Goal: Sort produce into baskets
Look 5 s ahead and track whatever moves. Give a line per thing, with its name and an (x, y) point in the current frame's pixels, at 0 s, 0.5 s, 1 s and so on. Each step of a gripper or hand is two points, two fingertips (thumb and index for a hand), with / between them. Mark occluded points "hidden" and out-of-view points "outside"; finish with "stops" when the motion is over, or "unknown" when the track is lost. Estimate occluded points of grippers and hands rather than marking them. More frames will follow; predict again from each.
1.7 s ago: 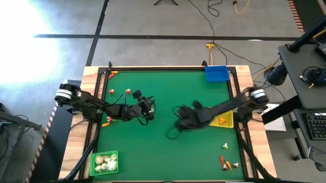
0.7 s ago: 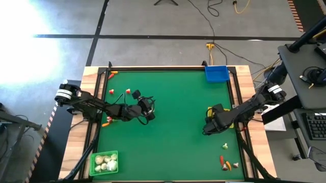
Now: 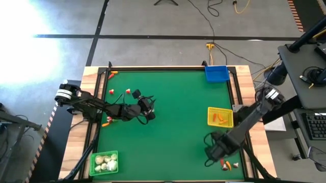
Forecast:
red-orange carrot: (222, 161) hidden hidden hidden hidden hidden hidden hidden hidden (210, 117) (210, 117)
robot's left gripper: (154, 96)/(156, 99) (157, 92)/(158, 95) (161, 92)/(163, 95) (170, 94)/(171, 97) (171, 93)/(173, 96) (179, 117)/(179, 120) (178, 118)/(177, 120) (179, 117)/(178, 120) (179, 115)/(179, 118) stops
robot's right gripper: (220, 152)/(224, 151) (221, 168)/(226, 166) (223, 166)/(229, 163) (223, 162)/(226, 161) (223, 153)/(223, 153) (221, 124)/(221, 124) (218, 117)/(218, 117) (218, 119)/(220, 118) (221, 146)/(226, 144) (225, 165)/(232, 163) (228, 168)/(234, 166)

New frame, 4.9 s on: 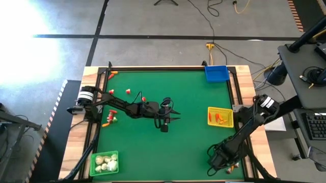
white mushroom: hidden hidden hidden hidden (230, 139) (233, 145) stops
robot's left gripper: (181, 115)/(180, 118) (181, 115)/(180, 118) (181, 115)/(181, 118) (181, 114)/(181, 118) (180, 115)/(180, 118) (178, 116)/(178, 119) (168, 113)/(168, 116) (141, 111)/(141, 114) (113, 116)/(115, 118) (104, 126)/(106, 128) (104, 127)/(104, 130)
robot's right gripper: (229, 168)/(235, 165) (229, 167)/(232, 166) (230, 163)/(230, 163) (217, 148)/(217, 148) (219, 119)/(219, 119) (218, 117)/(220, 117) (203, 108)/(208, 105) (177, 118)/(180, 112) (164, 130)/(164, 123) (163, 133)/(163, 126) (161, 132)/(162, 125)

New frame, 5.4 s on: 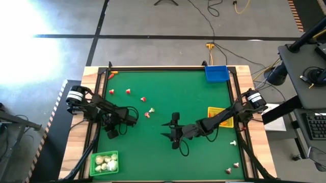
orange carrot: hidden (106, 120) (106, 120) (106, 122) (105, 125) (105, 128) hidden hidden hidden hidden hidden
robot's left gripper: (102, 126)/(103, 129) (106, 121)/(107, 123) (105, 122)/(105, 124) (105, 121)/(105, 123) (109, 127)/(109, 129) (108, 129)/(108, 130) (133, 132)/(133, 132) (169, 127)/(169, 127) (171, 128)/(171, 130) (170, 128)/(170, 131) (161, 118)/(162, 121)
robot's right gripper: (161, 132)/(161, 125) (161, 129)/(161, 122) (161, 131)/(161, 124) (161, 131)/(161, 124) (161, 131)/(161, 124) (161, 131)/(161, 124) (165, 124)/(165, 117) (183, 127)/(183, 120) (178, 133)/(178, 126) (173, 133)/(174, 127) (166, 131)/(168, 125)

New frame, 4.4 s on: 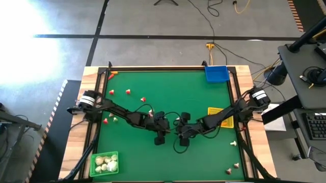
robot's left gripper: (170, 129)/(170, 132) (164, 121)/(164, 124) (155, 116)/(155, 119) (155, 117)/(155, 120) (153, 124)/(153, 127) (152, 125)/(152, 129) (155, 122)/(155, 125) (151, 105)/(152, 107) (128, 79)/(130, 80) (117, 75)/(121, 77) (114, 71)/(121, 72)
robot's right gripper: (174, 133)/(174, 126) (167, 131)/(169, 125) (165, 130)/(166, 127) (176, 117)/(176, 117) (213, 114)/(214, 114) (215, 117)/(215, 117) (215, 116)/(218, 114) (201, 113)/(205, 108) (180, 116)/(182, 110) (179, 114)/(181, 108) (179, 110)/(181, 104)

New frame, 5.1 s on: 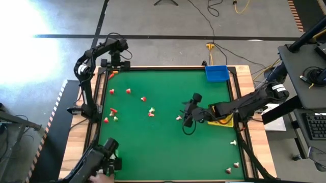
human hand: (91, 177)/(101, 171) (101, 178)/(110, 172) (111, 179)/(119, 172) (121, 180)/(128, 172) outside outside outside outside outside outside outside
robot's left gripper: (114, 73)/(120, 73) (118, 71)/(123, 71) (118, 70)/(121, 69) (120, 74)/(122, 72) (118, 73)/(120, 71) (116, 72)/(119, 70) (117, 78)/(117, 78) (110, 79)/(110, 79) stops
robot's right gripper: (180, 109)/(182, 103) (177, 104)/(179, 98) (173, 104)/(174, 99) (174, 105)/(175, 99) (174, 104)/(175, 98) (172, 104)/(173, 98) (171, 104)/(172, 98) (171, 101)/(172, 96) (170, 101)/(171, 95) (169, 100)/(170, 94) (167, 101)/(167, 95)

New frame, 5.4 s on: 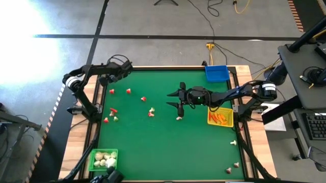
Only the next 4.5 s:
green basket of pale vegetables: (103, 160) (103, 160) (103, 160) (103, 160) (103, 160) (103, 160) (107, 157) (115, 149) (122, 142) (125, 140)
robot's left gripper: (111, 78)/(111, 78) (111, 79)/(111, 79) (116, 87)/(116, 87) (120, 135)/(120, 135) (102, 152)/(106, 154) (102, 149)/(106, 153) (102, 147)/(105, 153) (119, 140)/(123, 146) (130, 129)/(134, 134) (130, 109)/(134, 113)
robot's right gripper: (167, 101)/(167, 95) (167, 101)/(167, 95) (165, 101)/(166, 95) (159, 100)/(160, 94) (155, 99)/(156, 93) (157, 103)/(158, 97) (159, 107)/(159, 101) stops

